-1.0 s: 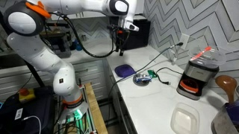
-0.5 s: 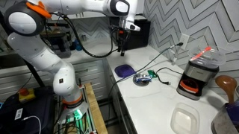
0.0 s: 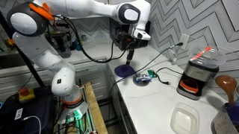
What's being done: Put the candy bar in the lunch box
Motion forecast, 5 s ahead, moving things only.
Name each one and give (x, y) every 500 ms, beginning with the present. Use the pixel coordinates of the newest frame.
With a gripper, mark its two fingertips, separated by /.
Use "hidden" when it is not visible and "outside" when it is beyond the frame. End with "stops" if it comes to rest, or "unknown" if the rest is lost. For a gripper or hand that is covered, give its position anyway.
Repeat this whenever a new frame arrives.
blue and white candy bar: (143, 79) (143, 79) (143, 79) (143, 79) (143, 79) (143, 79) (143, 79) (143, 78) (143, 73) (153, 56) (172, 45)
gripper: (128, 65)/(128, 60) (129, 69)/(130, 63) (138, 77)/(140, 69) (140, 79)/(142, 71) (143, 79)/(144, 71) (141, 81)/(142, 75) (141, 80)/(141, 78) (141, 77)/(141, 77) (140, 70)/(140, 70) (147, 58)/(147, 58) (169, 32)/(169, 32)

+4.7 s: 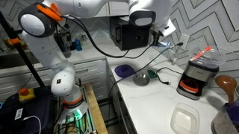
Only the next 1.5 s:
blue and white candy bar: (161, 44) (182, 45) (203, 46) (223, 47)
gripper: (155, 45)/(155, 45) (186, 28)/(186, 27) (214, 36)/(214, 36) (215, 44)/(215, 44)

